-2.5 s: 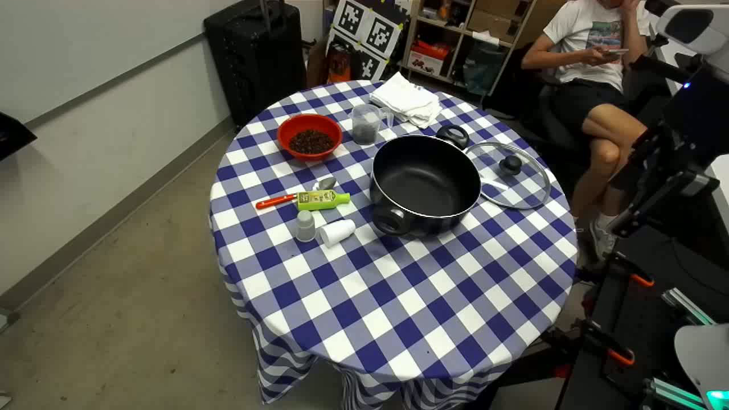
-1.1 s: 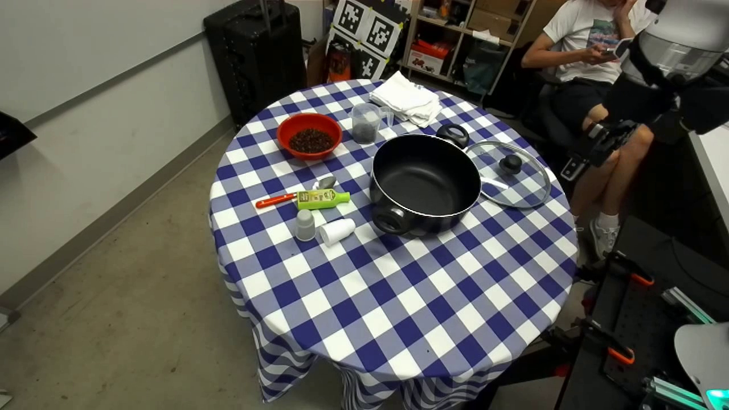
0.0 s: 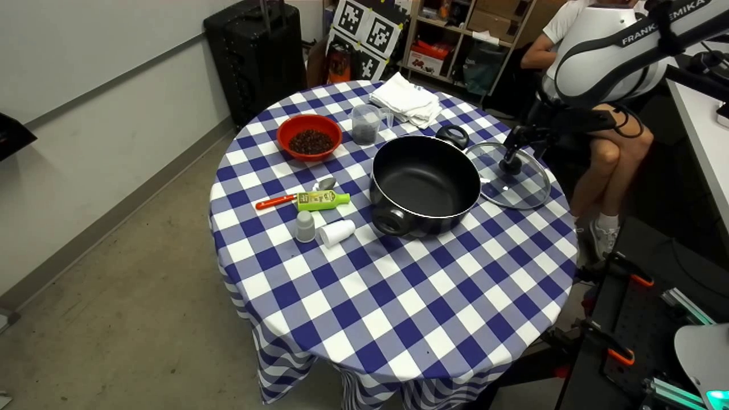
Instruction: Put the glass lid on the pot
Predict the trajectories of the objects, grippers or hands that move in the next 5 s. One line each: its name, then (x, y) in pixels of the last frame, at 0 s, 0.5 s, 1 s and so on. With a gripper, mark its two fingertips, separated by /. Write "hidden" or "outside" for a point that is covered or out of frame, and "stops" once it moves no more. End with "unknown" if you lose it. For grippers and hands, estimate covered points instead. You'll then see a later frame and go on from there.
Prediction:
glass lid with black knob: (507, 175) (507, 175) (507, 175) (507, 176) (512, 178) (524, 176) (547, 146) (515, 125) (466, 142) (441, 161) (434, 167)
gripper: (534, 157)/(507, 161) (525, 155)/(498, 159) (526, 159)/(500, 164) (523, 162)/(501, 166) (517, 165)/(504, 168) (535, 165)/(521, 168) (565, 128)/(548, 134) (528, 103)/(511, 114) (478, 120)/(460, 132) (452, 144)/(435, 154) (448, 148)/(431, 157)

